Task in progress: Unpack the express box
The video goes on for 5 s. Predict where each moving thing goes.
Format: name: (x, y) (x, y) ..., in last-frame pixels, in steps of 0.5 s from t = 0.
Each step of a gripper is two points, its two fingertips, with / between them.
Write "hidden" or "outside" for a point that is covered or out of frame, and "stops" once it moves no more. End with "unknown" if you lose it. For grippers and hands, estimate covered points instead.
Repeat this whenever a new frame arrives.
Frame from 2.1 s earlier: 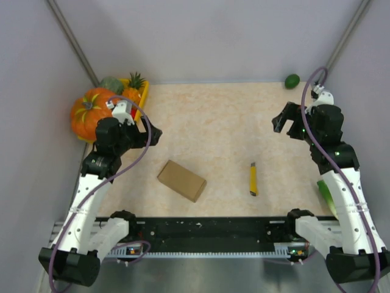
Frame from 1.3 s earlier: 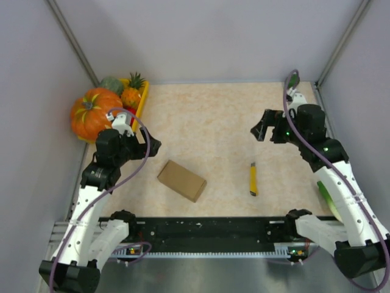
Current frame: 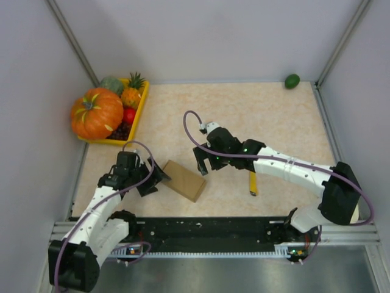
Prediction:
brown cardboard box: (182, 181) (188, 178) (195, 173) (199, 170) (199, 170) (204, 170) (207, 170) (205, 169) (201, 167) (196, 166) (196, 166)
robot's left gripper: (158, 189)/(170, 179) (170, 177)/(182, 170) (185, 159)/(196, 155) (176, 167)/(189, 164) (187, 173)/(193, 171) (195, 172)/(198, 170) (198, 170)/(203, 168) (195, 170)/(200, 168) (189, 168)/(194, 166) (176, 170)/(182, 167) (173, 162)/(187, 159)
robot's right gripper: (199, 169)/(217, 159) (201, 171)/(218, 164) (214, 161)/(231, 159) (212, 160)/(226, 160) (206, 170)/(214, 170) (208, 173)/(214, 174) (212, 174)/(217, 173) (208, 172)/(214, 171) (199, 168)/(205, 167) (187, 162)/(193, 161) (205, 158)/(218, 157)

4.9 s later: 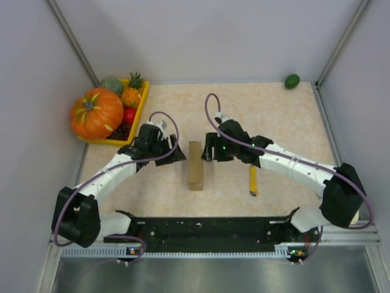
brown cardboard box: (196, 166) (196, 166) (196, 167) (198, 167) (199, 168) (195, 170) (194, 170) (197, 173) (203, 174) (201, 171) (200, 169)
robot's left gripper: (173, 162)/(186, 158) (186, 159)/(202, 160) (190, 163)/(202, 164) (201, 169)/(209, 169) (192, 166)/(204, 164) (177, 158)/(190, 157) (176, 190)/(176, 190) (182, 193)/(182, 193) (182, 183)/(182, 183) (175, 157)/(178, 156) (174, 176)/(176, 175)
robot's right gripper: (203, 157)/(215, 156) (218, 165)/(235, 166) (222, 165)/(239, 167) (222, 163)/(239, 165) (223, 162)/(241, 163) (217, 153)/(233, 153) (204, 141)/(208, 141) (203, 150)/(206, 149) (222, 161)/(226, 161) (224, 170)/(234, 171) (215, 149)/(222, 150)

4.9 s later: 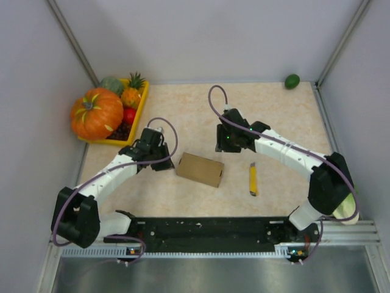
yellow utility knife: (253, 179) (253, 179) (253, 179) (253, 179) (253, 179) (251, 179) (242, 174) (219, 140) (217, 137) (218, 141) (216, 145)
robot's left gripper: (171, 167)/(174, 167) (184, 179)/(186, 178) (188, 161)/(189, 160) (178, 159)/(184, 157) (175, 152)/(185, 151) (174, 153)/(185, 152) (175, 150)/(187, 149) (194, 134)/(199, 138) (204, 119)/(201, 129) (217, 114)/(204, 127) (219, 127)/(210, 133)
robot's right gripper: (217, 150)/(226, 150) (216, 159)/(222, 159) (217, 172)/(223, 172) (232, 161)/(246, 162) (246, 180)/(259, 181) (246, 182)/(255, 183) (245, 180)/(246, 180) (219, 145)/(220, 145) (216, 139)/(216, 138) (217, 151)/(216, 150) (214, 151)/(213, 151)

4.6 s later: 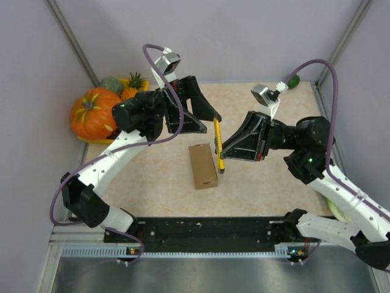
yellow utility knife: (218, 143) (215, 146) (212, 150) (204, 122) (200, 120) (203, 120) (215, 127) (208, 148) (207, 151) (207, 148) (209, 135)
robot's left gripper: (220, 118)/(206, 128) (218, 130)/(211, 135) (212, 138)/(212, 138) (200, 108)/(200, 108) (197, 107)/(197, 107) (180, 108)/(191, 113) (186, 114)/(190, 122) (190, 122)/(188, 134) (194, 137)/(191, 144) (195, 139)/(194, 139) (196, 127)/(196, 127)
robot's right gripper: (217, 152)/(217, 151) (214, 152)/(213, 152) (216, 152)/(209, 141) (210, 150)/(212, 134) (197, 134)/(198, 131) (202, 133)/(202, 133) (217, 138)/(217, 137) (212, 160)/(212, 159) (211, 163)/(211, 162) (211, 163)/(211, 162) (214, 159)/(220, 141)

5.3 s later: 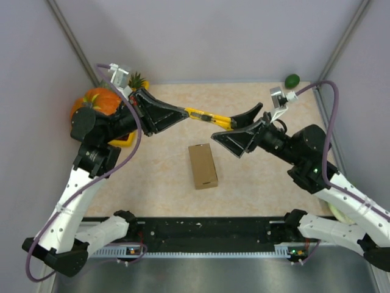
yellow utility knife: (208, 118) (210, 110) (211, 102) (211, 104) (211, 106) (224, 114) (233, 126) (227, 137) (221, 146) hidden (218, 146)
robot's left gripper: (188, 111)/(188, 111) (196, 104)/(196, 104) (191, 103)/(191, 103) (194, 107)/(194, 107) (193, 107)/(193, 107) (186, 112)/(190, 117) (186, 148)/(202, 145) (190, 165)/(205, 160) (191, 164)/(204, 158) (191, 165)/(201, 161) (192, 165)/(200, 162)
robot's right gripper: (212, 133)/(217, 120) (214, 111)/(215, 102) (209, 111)/(210, 104) (209, 107)/(210, 101) (207, 104)/(207, 104) (218, 108)/(219, 108) (225, 128)/(226, 128) (219, 143)/(220, 143) (216, 144)/(217, 144) stops

